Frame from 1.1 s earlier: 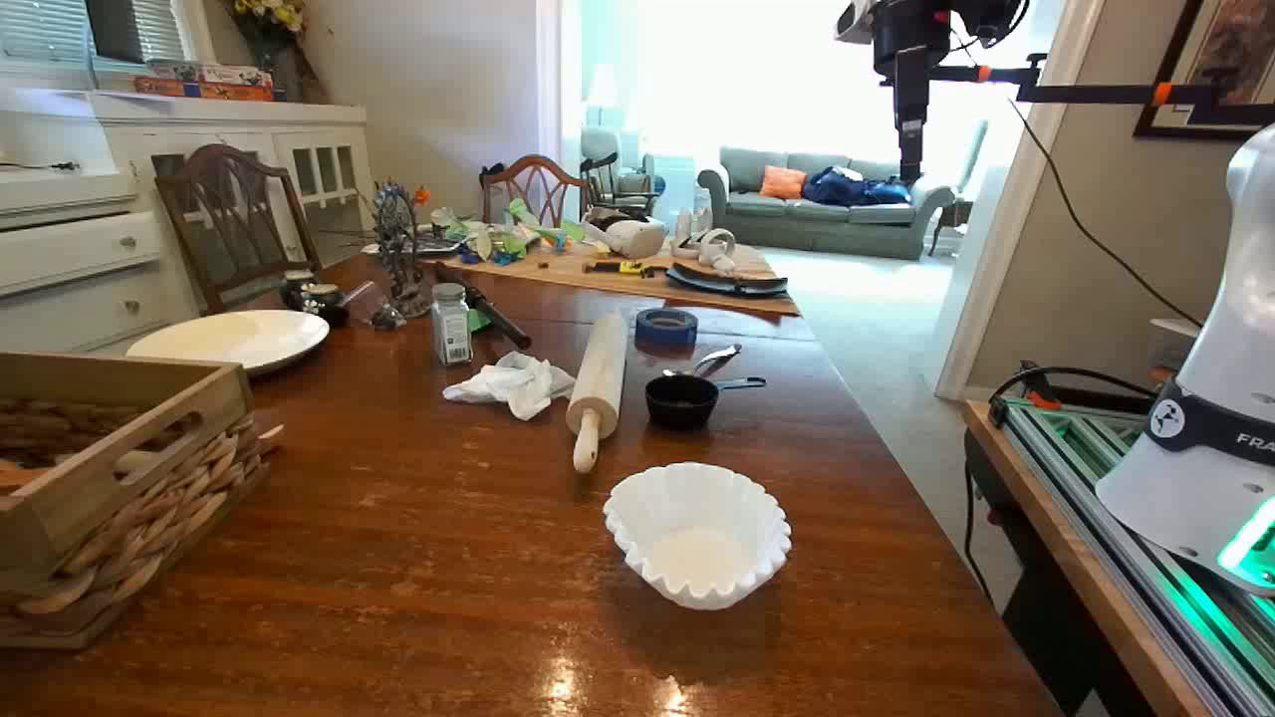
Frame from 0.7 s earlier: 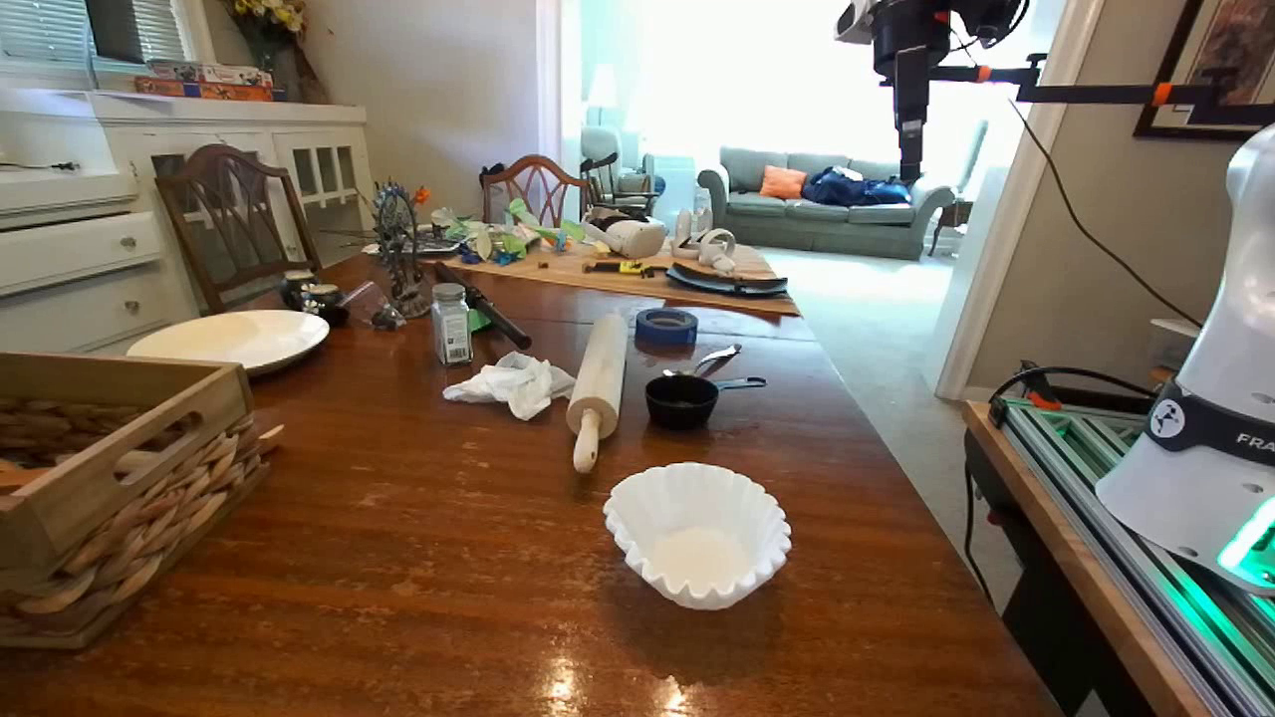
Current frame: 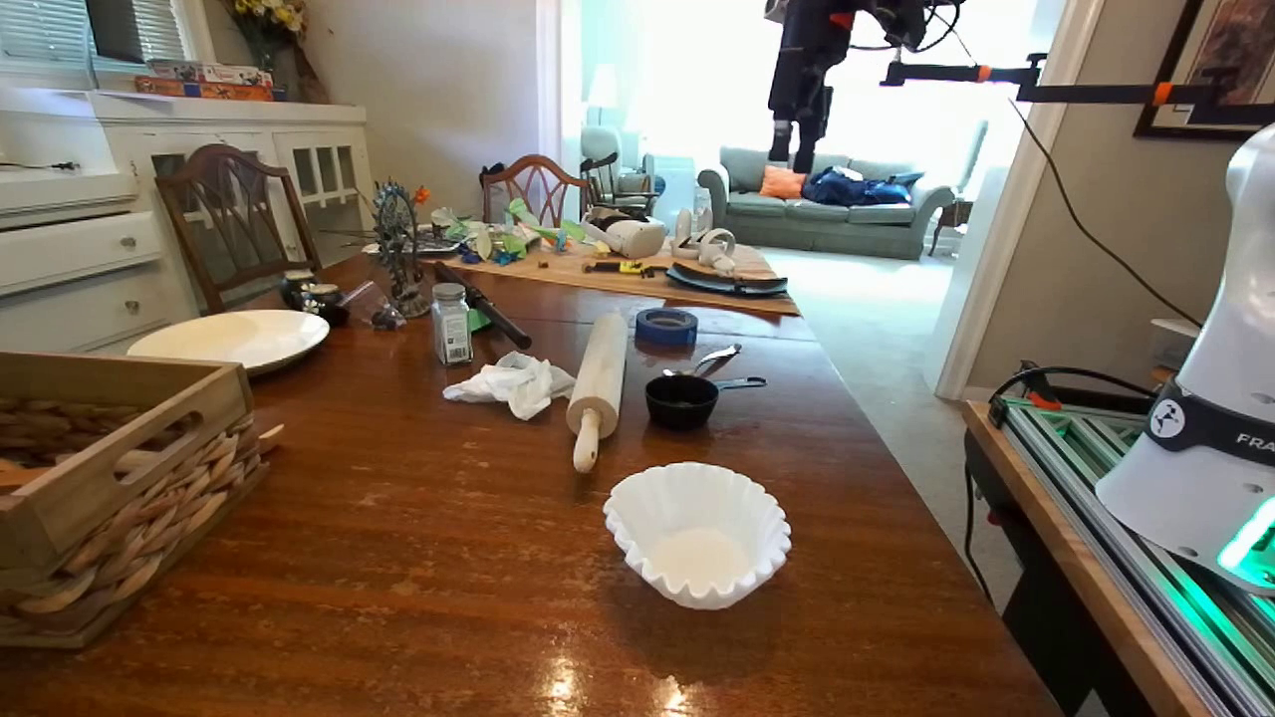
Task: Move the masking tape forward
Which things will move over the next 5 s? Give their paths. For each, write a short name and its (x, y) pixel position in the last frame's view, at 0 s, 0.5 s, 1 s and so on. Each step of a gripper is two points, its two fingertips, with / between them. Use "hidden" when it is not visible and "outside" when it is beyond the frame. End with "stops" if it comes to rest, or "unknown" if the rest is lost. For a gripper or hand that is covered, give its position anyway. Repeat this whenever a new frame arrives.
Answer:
blue masking tape roll: (665, 329) (665, 329) (665, 329) (665, 329) (665, 329) (665, 329) (665, 329) (663, 328) (655, 325) (665, 315) (640, 289)
gripper: (799, 175)/(778, 164) (746, 181)/(701, 175) (758, 229)/(708, 227) (739, 269)/(689, 261) (731, 275)/(681, 267) (715, 290)/(665, 281) (712, 313)/(663, 305) (704, 326)/(670, 321) (687, 328)/(677, 327) (693, 320)/(683, 318) (704, 289)/(695, 288)

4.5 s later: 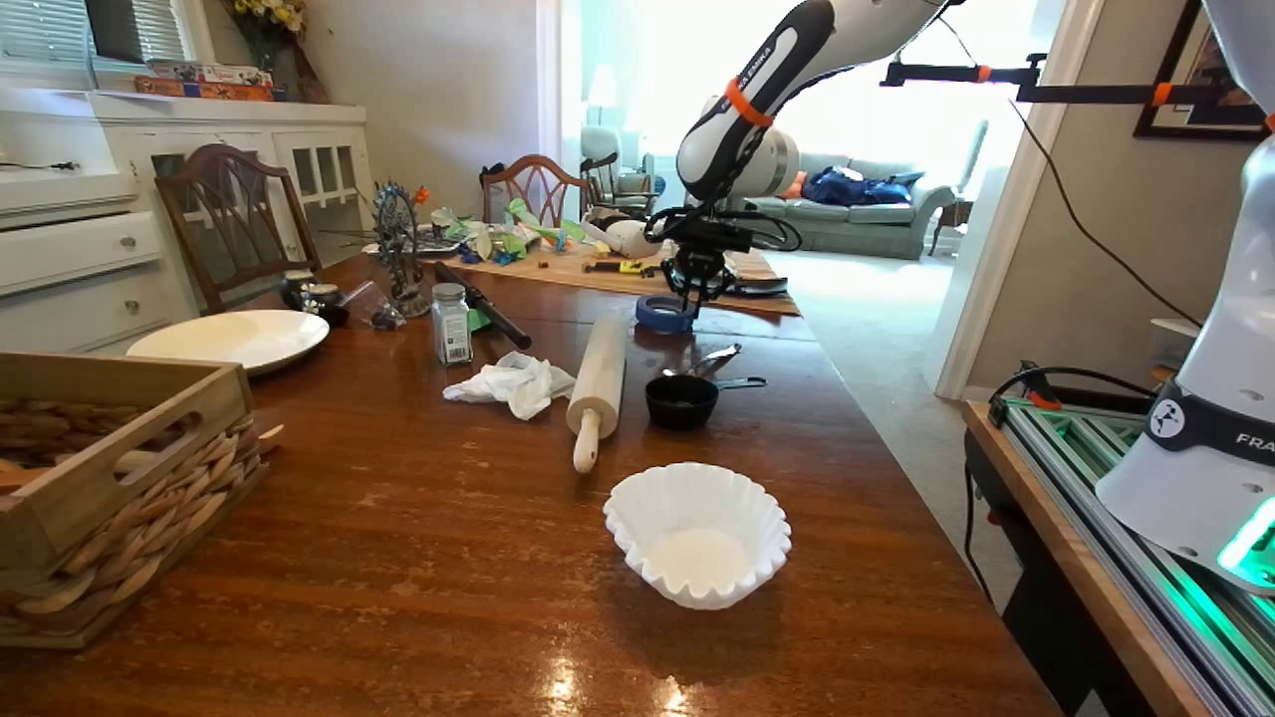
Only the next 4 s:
blue masking tape roll: (665, 315) (638, 288) (611, 260) (585, 237) (579, 262) (578, 279) (578, 292) stops
gripper: (695, 318)/(685, 317) (702, 287)/(693, 286) (648, 253)/(638, 251) (616, 243)/(607, 241) (609, 267)/(600, 265) (607, 279)/(598, 277) (609, 279)/(600, 278) (621, 260)/(590, 256) (647, 237)/(601, 235)

